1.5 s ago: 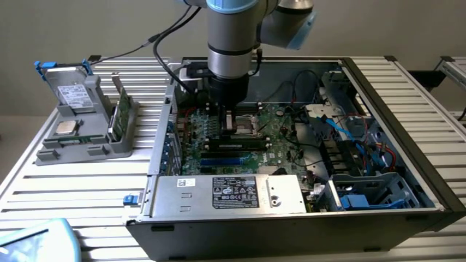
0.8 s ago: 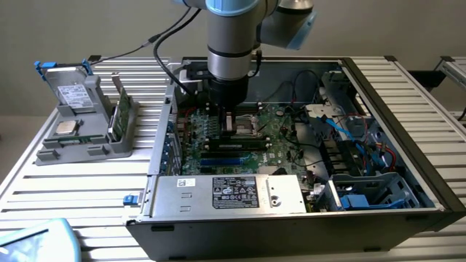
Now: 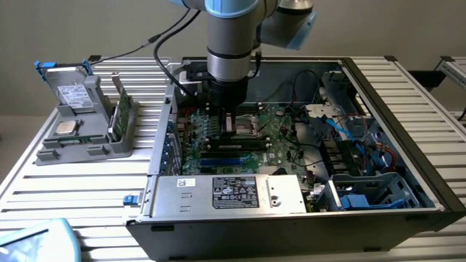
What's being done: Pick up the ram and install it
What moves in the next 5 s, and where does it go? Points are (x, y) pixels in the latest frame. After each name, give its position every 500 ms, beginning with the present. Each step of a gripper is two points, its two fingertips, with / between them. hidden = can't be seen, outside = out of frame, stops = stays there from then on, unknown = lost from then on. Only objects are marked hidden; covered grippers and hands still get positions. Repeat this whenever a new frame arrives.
gripper: (224, 141)/(224, 141) (224, 141)/(224, 142) (224, 140)/(224, 141) (224, 140)/(224, 140) (228, 139)/(228, 140) (232, 139)/(232, 139) (233, 139)/(233, 139) (235, 139)/(235, 139) (237, 139)/(237, 139) stops

